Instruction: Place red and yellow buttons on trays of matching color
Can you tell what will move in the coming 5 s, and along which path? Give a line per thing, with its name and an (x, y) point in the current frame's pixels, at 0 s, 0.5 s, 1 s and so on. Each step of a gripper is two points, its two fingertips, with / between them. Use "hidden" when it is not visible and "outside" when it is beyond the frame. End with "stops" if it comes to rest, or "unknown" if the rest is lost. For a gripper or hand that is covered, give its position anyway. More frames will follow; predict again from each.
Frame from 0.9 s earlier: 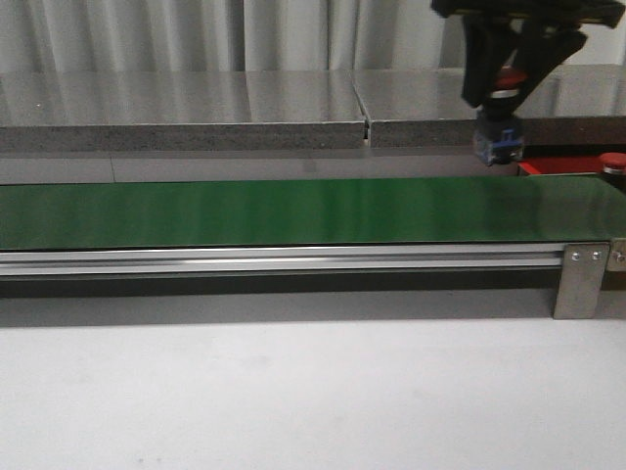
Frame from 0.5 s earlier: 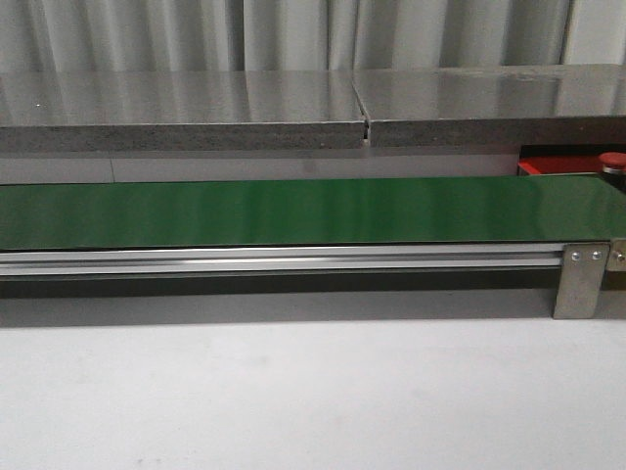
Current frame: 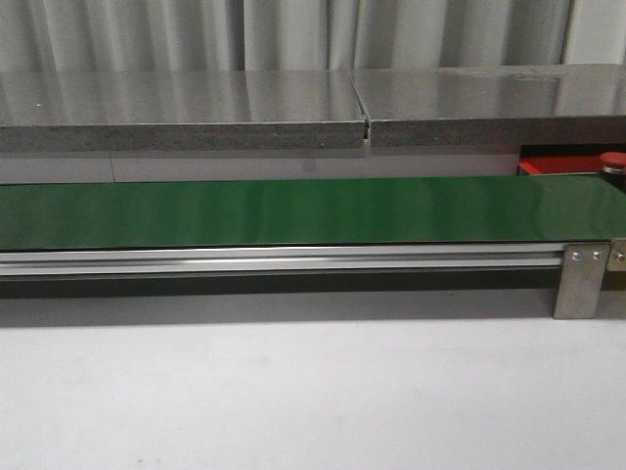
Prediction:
robot's right gripper: outside outside outside outside outside outside (614, 33)/(614, 33) outside outside stops

